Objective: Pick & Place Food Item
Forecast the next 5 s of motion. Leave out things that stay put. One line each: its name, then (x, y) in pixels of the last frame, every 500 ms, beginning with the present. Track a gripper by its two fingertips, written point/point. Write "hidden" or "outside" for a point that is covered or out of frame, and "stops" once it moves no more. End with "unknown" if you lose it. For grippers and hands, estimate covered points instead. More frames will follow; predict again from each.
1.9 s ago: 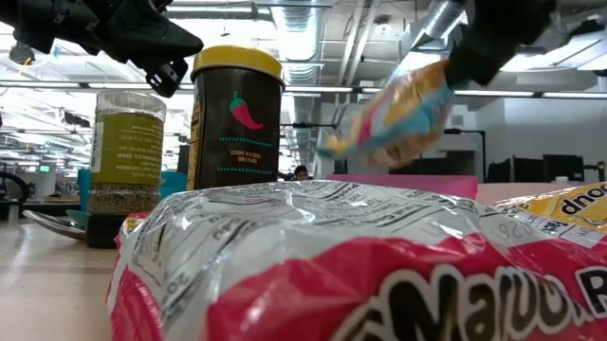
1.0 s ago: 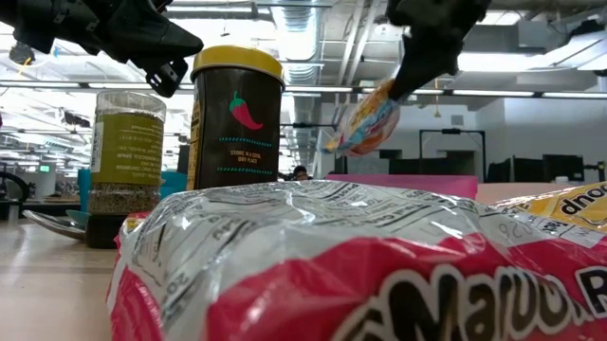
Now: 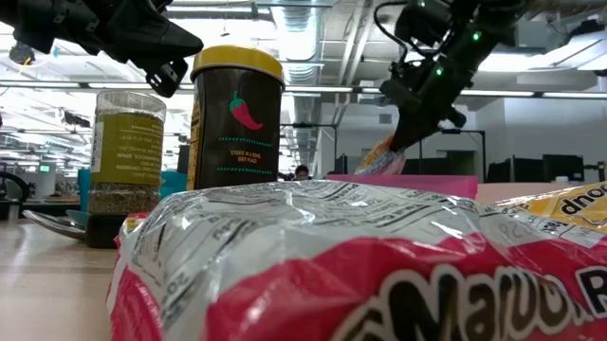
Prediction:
robot's right gripper: (394, 150)/(395, 150) (388, 157)/(389, 157) (386, 187)/(388, 187) (394, 185)/(399, 186) (397, 193)/(413, 195) (406, 179)/(422, 179) (400, 147)/(411, 149) (420, 132)/(423, 133) (495, 139)/(496, 140) (546, 189)/(548, 186) (594, 200)/(594, 198)

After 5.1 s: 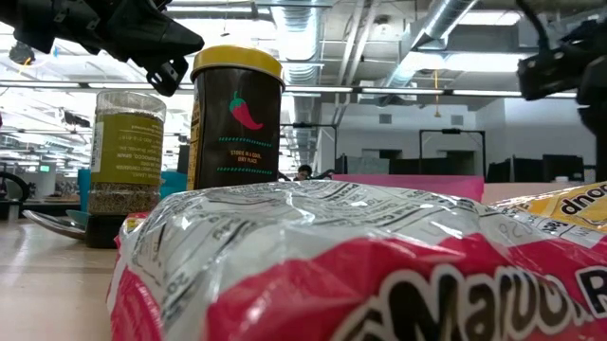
yellow ramen packet: (565, 218) (565, 218) (565, 218) (565, 218) (565, 218) (563, 217) (561, 216) (559, 214) (555, 211) (550, 209) (544, 210)
red and white ramen packet: (366, 269) (366, 269) (366, 269) (366, 269) (366, 269) (362, 269) (357, 269) (357, 269) (353, 269) stops
robot's right gripper: (605, 199)/(605, 198) outside (605, 190)/outside outside outside (585, 211)/(605, 261) (586, 206)/(601, 257) (591, 215)/(599, 246) (591, 219)/(596, 240) (564, 211)/(565, 229) (527, 209)/(527, 217)

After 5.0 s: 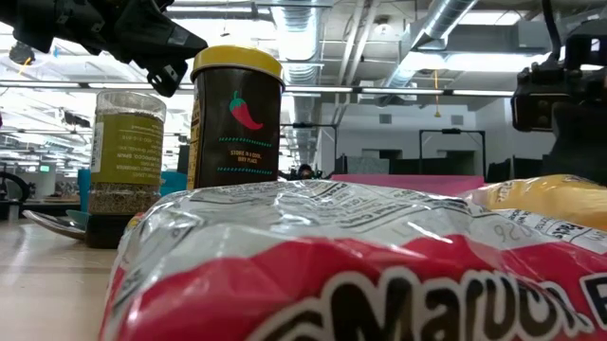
yellow ramen packet: (544, 210) (533, 213) (531, 213) (495, 177) (455, 141) (417, 106) (410, 126) (407, 152) (395, 171) (389, 181) (388, 187)
robot's right gripper: (527, 209)/(527, 217) (492, 200)/(493, 207) (491, 201)/(491, 203) (469, 140)/(469, 141) (449, 75)/(449, 76) (423, 63)/(424, 63) (418, 100)/(418, 100) (411, 123)/(411, 123) (397, 150)/(397, 150) (393, 162)/(393, 163) (396, 165)/(401, 168)

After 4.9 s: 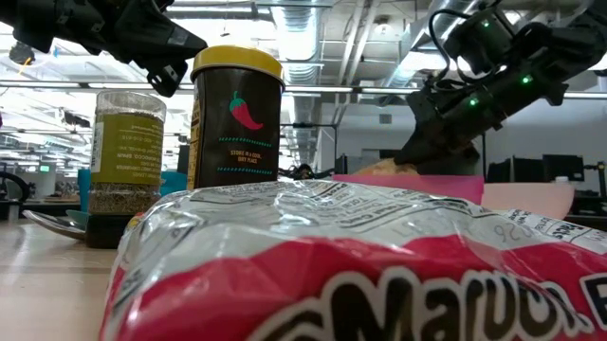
robot's left gripper: (206, 48)/(206, 48) (206, 48)/(206, 48) (206, 48)/(206, 48) (209, 38)/(209, 38) (198, 15)/(198, 15) (193, 25)/(193, 25) outside outside outside outside outside
robot's right gripper: (395, 162)/(399, 164) (395, 166)/(405, 170) (398, 126)/(409, 137) (409, 69)/(413, 88) (427, 61)/(426, 81) (424, 84)/(424, 99) (424, 86)/(425, 101) (425, 88)/(425, 103) stops

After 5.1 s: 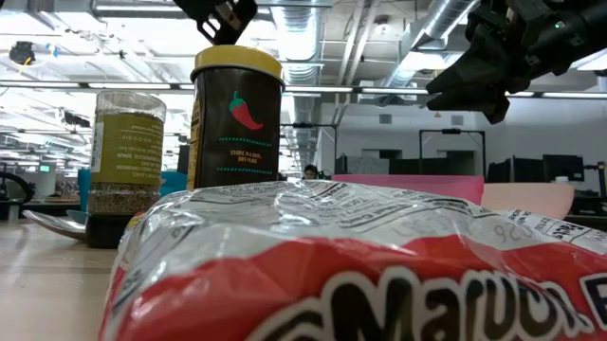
robot's left gripper: outside (271, 2)/outside outside (284, 41)/(257, 3) (280, 24)/outside (299, 29)/outside (310, 7)/outside (292, 33)/outside (280, 51)/outside (280, 95)/(237, 51) (277, 35)/outside
robot's right gripper: (427, 92)/(427, 106) (428, 93)/(428, 108) (428, 94)/(428, 108) (428, 94)/(428, 108) (429, 97)/(429, 111) (429, 97)/(430, 111) (431, 100)/(431, 113) (431, 101)/(431, 114) (432, 102)/(432, 115) stops

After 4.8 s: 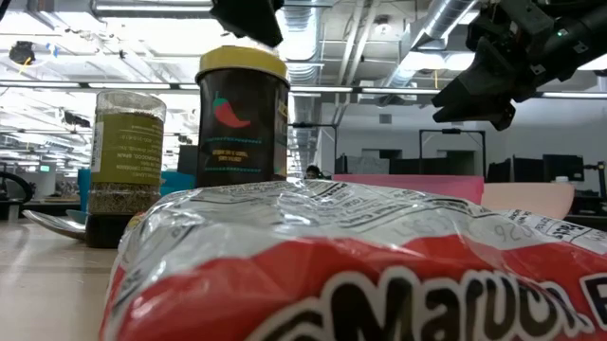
robot's left gripper: (278, 41)/outside (276, 71)/(227, 22) (277, 84)/(231, 42) (285, 112)/(232, 71) (292, 131)/(240, 104) (294, 130)/(243, 103) (293, 153)/(243, 129) (286, 158)/(264, 117) (278, 164)/(267, 122) (277, 163)/(268, 127) (278, 159)/(272, 132)

